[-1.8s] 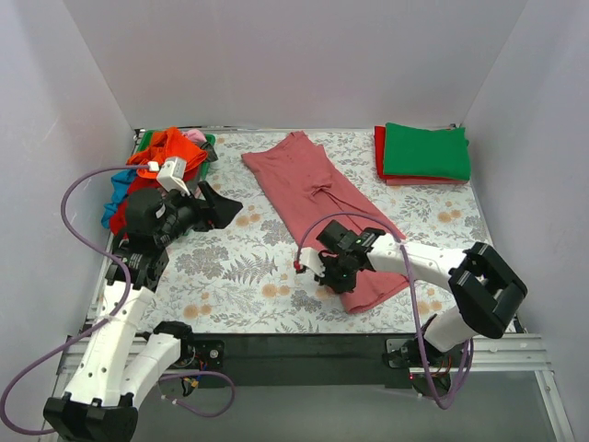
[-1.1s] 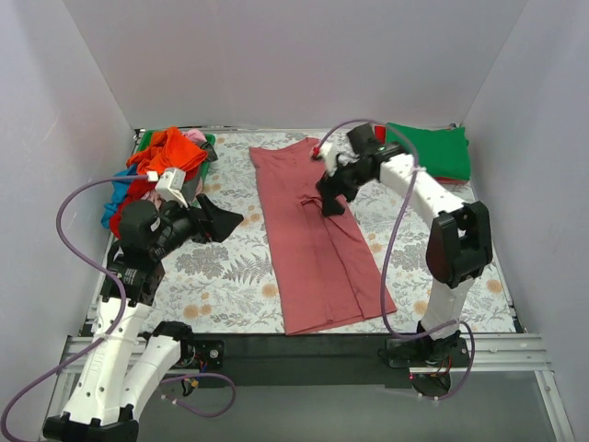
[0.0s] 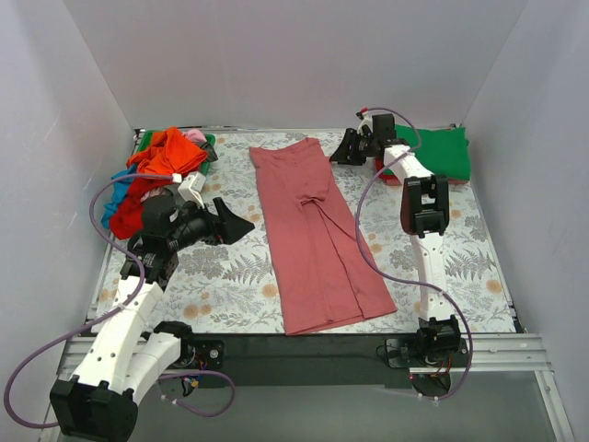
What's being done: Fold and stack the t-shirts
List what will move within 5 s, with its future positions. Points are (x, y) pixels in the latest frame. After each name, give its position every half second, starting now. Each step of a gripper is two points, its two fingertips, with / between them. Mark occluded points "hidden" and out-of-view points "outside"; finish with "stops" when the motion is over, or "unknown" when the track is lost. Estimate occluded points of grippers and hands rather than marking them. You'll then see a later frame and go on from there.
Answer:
robot's left gripper: (236, 223)/(254, 224) (235, 222)/(254, 222) (235, 221)/(254, 222) (235, 221)/(253, 222) (235, 221)/(253, 222) (234, 221)/(253, 222) (234, 221)/(253, 223) (245, 223)/(260, 223) (267, 171)/(278, 162) (282, 165)/(290, 157) (292, 162)/(298, 155)
robot's right gripper: (330, 160)/(337, 162) (327, 162)/(329, 163) (331, 161)/(331, 161) (330, 155)/(330, 155) (319, 154)/(319, 154) (313, 162)/(313, 162) (283, 181)/(289, 177) (315, 158)/(327, 144) (322, 177)/(331, 173) (317, 170)/(325, 168) (315, 172)/(323, 171)

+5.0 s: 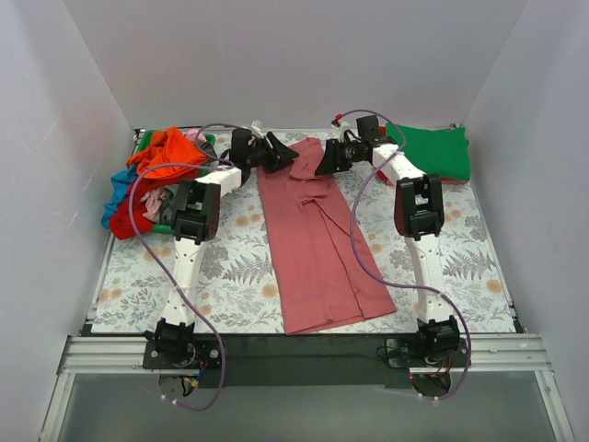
robot's left gripper: (294, 162)/(299, 155) (300, 163)/(303, 160) (301, 159)/(302, 158) (297, 161)/(301, 156) (273, 141)/(287, 135) (247, 188)/(268, 195) (274, 254)/(290, 277) (286, 293)/(296, 317) (292, 311)/(298, 333) (297, 316)/(301, 336) (302, 323)/(303, 327)
robot's right gripper: (315, 173)/(323, 172) (317, 178)/(321, 178) (319, 181)/(319, 181) (317, 181)/(322, 181) (328, 167)/(338, 160) (363, 235)/(375, 204) (370, 275)/(376, 243) (374, 276)/(379, 247) stops

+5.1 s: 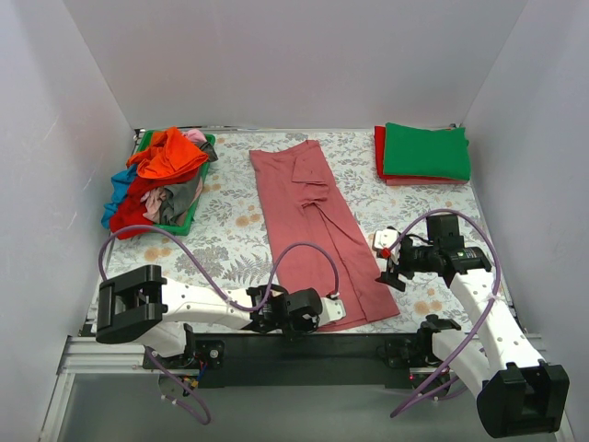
dusty pink t-shirt: (318, 239) (317, 240) (315, 236) (312, 231) (309, 218) (306, 207) stops
robot's left gripper: (302, 323)/(303, 326) (299, 323)/(300, 327) (299, 323)/(300, 327) (297, 322)/(298, 325) (285, 261)/(286, 264) (278, 218)/(280, 220) (277, 214)/(279, 216) (248, 175)/(273, 191) (280, 258)/(286, 288) (276, 252)/(283, 277) (278, 252)/(282, 265)
robot's right gripper: (375, 279)/(379, 250) (386, 314)/(380, 296) (387, 324)/(380, 311) (378, 309)/(378, 309) (354, 235)/(354, 235) (339, 197)/(339, 197) (336, 194)/(336, 194) (339, 186)/(345, 175) (356, 252)/(353, 234) stops

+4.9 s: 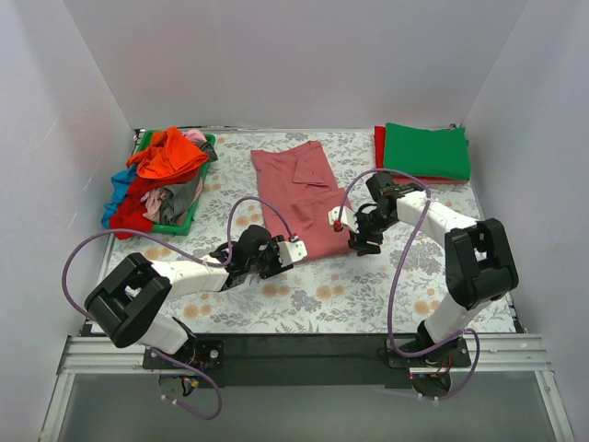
dusty pink t-shirt: (306, 204) (305, 205) (304, 208) (317, 240) (315, 229) (313, 212) (312, 201) stops
robot's left gripper: (278, 252)/(282, 265) (280, 256)/(282, 263) (284, 265)/(284, 267) (287, 301)/(288, 304) (280, 252)/(281, 255) (275, 196)/(277, 198) (272, 186)/(273, 188) (240, 139)/(267, 146) (264, 189)/(281, 190) (259, 198)/(274, 194) (264, 186)/(270, 184)
robot's right gripper: (358, 255)/(354, 237) (352, 252)/(351, 243) (351, 248)/(351, 248) (369, 288)/(369, 288) (352, 227)/(352, 227) (335, 181)/(335, 181) (331, 169)/(331, 169) (339, 170)/(355, 157) (331, 170)/(336, 167) (334, 179)/(341, 174) (336, 177)/(343, 173)

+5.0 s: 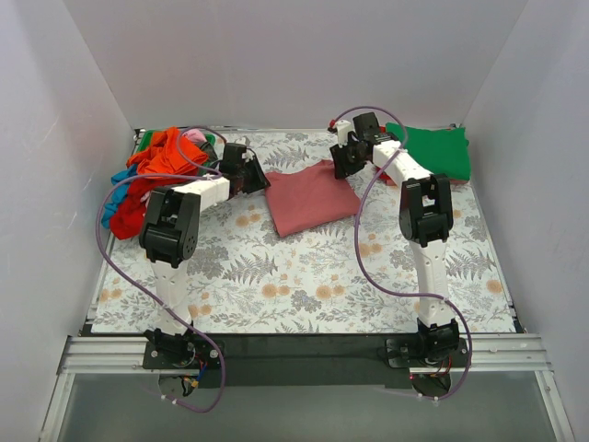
dusty pink t-shirt: (311, 198) (311, 198) (312, 196) (314, 194) (315, 194) (314, 195) (307, 198) (331, 179) (355, 155) (372, 144) (390, 134)
robot's left gripper: (265, 186)/(270, 184) (268, 182)/(269, 181) (268, 181)/(270, 180) (267, 179)/(268, 178) (261, 170)/(270, 166) (227, 157)/(240, 154) (210, 205)/(224, 204) (209, 214)/(224, 215) stops
robot's right gripper: (336, 177)/(343, 173) (340, 175)/(348, 172) (341, 174)/(342, 174) (352, 174)/(352, 174) (347, 183)/(358, 179) (338, 187)/(357, 183) (328, 197)/(328, 197) (353, 157)/(353, 157) (375, 137)/(375, 137) (389, 115)/(389, 115) (418, 108)/(418, 108)

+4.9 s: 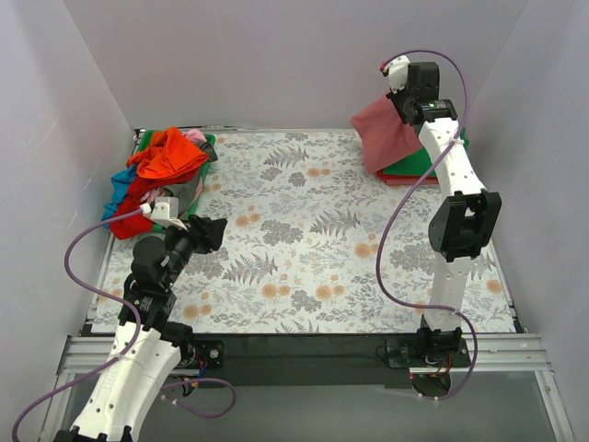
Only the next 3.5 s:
dusty pink t-shirt: (387, 134) (398, 133) (408, 132) (411, 135) (413, 139) (418, 141) stops
robot's left gripper: (209, 218)/(225, 218) (209, 218)/(225, 218) (210, 218)/(225, 218) (210, 218)/(226, 218) (211, 218)/(226, 219) (211, 218)/(227, 219) (209, 219)/(232, 221) (205, 196)/(232, 190)
robot's right gripper: (410, 109)/(410, 109) (434, 109)/(434, 109) (437, 110)/(437, 110) (436, 112)/(436, 112) (444, 125)/(444, 125) (443, 132)/(465, 123) (390, 155)/(409, 141) (447, 180)/(487, 179)

